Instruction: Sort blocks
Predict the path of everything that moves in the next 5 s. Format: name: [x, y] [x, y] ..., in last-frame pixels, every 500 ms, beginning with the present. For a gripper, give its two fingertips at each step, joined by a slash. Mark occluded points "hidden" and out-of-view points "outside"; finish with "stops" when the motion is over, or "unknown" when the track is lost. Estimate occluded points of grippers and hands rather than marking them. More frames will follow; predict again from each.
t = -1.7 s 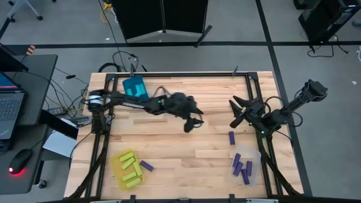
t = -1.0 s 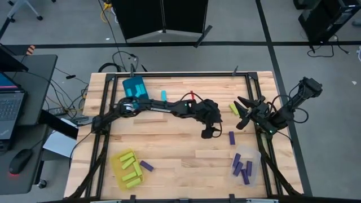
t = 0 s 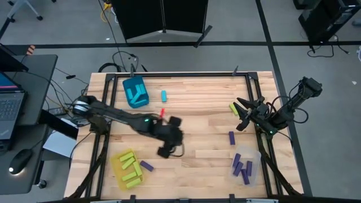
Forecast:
purple block: [147, 166] hidden hidden hidden hidden hidden hidden hidden [207, 154] [226, 158] [239, 165]
robot's left gripper: [183, 135]/[180, 143] [156, 157]/[152, 165] [155, 164]/[152, 172] [153, 164]/[150, 173] [154, 165]/[151, 173] [153, 167]/[151, 170] [160, 162]/[158, 165] [180, 155]/[178, 158] [211, 153]/[209, 157] [228, 155]/[226, 160] [243, 165]/[241, 170]

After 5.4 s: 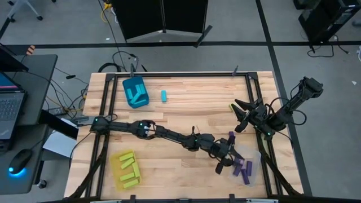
purple block: [239, 163] [235, 168] [234, 173] stops
robot's left gripper: [244, 162]/[242, 167] [244, 161]/[239, 170] [237, 146]/[235, 152] [196, 116]/[196, 120] [164, 104]/[166, 108] [157, 98]/[158, 102] [156, 96]/[158, 100] stops
robot's right gripper: [232, 104]/[235, 100] [232, 104]/[235, 100] [234, 102]/[237, 98] [234, 99]/[238, 96] [230, 98]/[234, 95] [199, 111]/[202, 107] [211, 121]/[215, 118] [228, 134]/[233, 131] [228, 137]/[236, 134] [232, 136]/[237, 135] [231, 134]/[235, 133]

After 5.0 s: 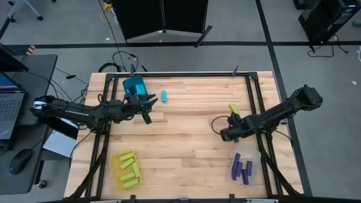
purple block: [235, 136] hidden hidden hidden hidden [243, 157] stops
robot's left gripper: [156, 95]/[158, 99] [156, 95]/[158, 98] [155, 94]/[157, 97] [156, 94]/[158, 97] [158, 93]/[160, 96] [164, 90]/[166, 92] [162, 90]/[167, 93] [161, 92]/[169, 96] [161, 97]/[169, 101] [164, 97]/[168, 99] [165, 97]/[168, 98]
robot's right gripper: [231, 134]/[235, 133] [220, 128]/[223, 125] [230, 152]/[231, 148] [243, 167]/[245, 162] [234, 157]/[238, 150] [224, 142]/[228, 134] [219, 144]/[222, 136] [219, 141]/[221, 133] stops

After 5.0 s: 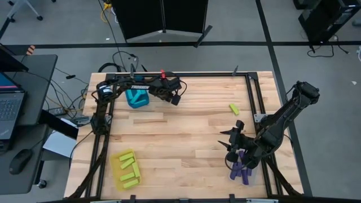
yellow-green block: [234, 109] [234, 109] [234, 109] [234, 109] [234, 109] [234, 109] hidden [234, 109] hidden hidden [212, 100]
robot's left gripper: [165, 97]/[168, 98] [166, 95]/[169, 96] [159, 90]/[162, 92] [136, 94]/[139, 96] [130, 91]/[138, 95] [140, 88]/[148, 94] [145, 104]/[151, 112] [147, 114]/[151, 123] stops
robot's right gripper: [218, 141]/[221, 133] [217, 140]/[220, 132] [215, 137]/[218, 129] [212, 135]/[215, 127] [207, 134]/[210, 127] [222, 113]/[228, 109] [228, 113]/[234, 108] [228, 111]/[235, 106] [230, 112]/[236, 108] [231, 111]/[234, 110] [217, 104]/[219, 102]

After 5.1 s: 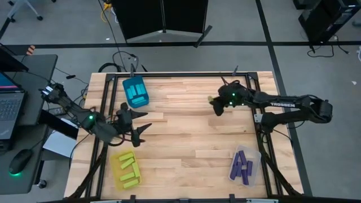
yellow-green block: [212, 100] [186, 118] [162, 134] [146, 147] [131, 161] [129, 169] stops
robot's left gripper: [148, 114]/[152, 124] [138, 100]/[142, 111] [135, 96]/[139, 106] [131, 93]/[134, 104] [129, 92]/[132, 102] [130, 92]/[132, 103] [128, 94]/[131, 104] [127, 95]/[128, 99] [136, 107]/[136, 107] [146, 113]/[146, 113] [142, 113]/[142, 113]
robot's right gripper: [211, 103]/[213, 101] [189, 113]/[189, 110] [158, 138]/[157, 134] [134, 156]/[132, 152] [128, 167]/[126, 164] [130, 170]/[126, 161] [125, 156]/[122, 150] [153, 122]/[152, 121] [203, 109]/[203, 109] [219, 116]/[219, 116] [225, 116]/[225, 116]

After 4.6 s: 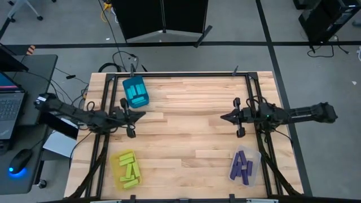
robot's left gripper: [146, 113]/[146, 113] [140, 112]/[140, 112] [140, 115]/[140, 115] [142, 117]/[142, 117] [142, 111]/[142, 111] [141, 106]/[141, 106] stops
robot's right gripper: [220, 117]/[220, 117] [226, 116]/[226, 116] [226, 118]/[226, 118] [227, 119]/[227, 119] [226, 112]/[226, 112] [226, 110]/[226, 109] stops

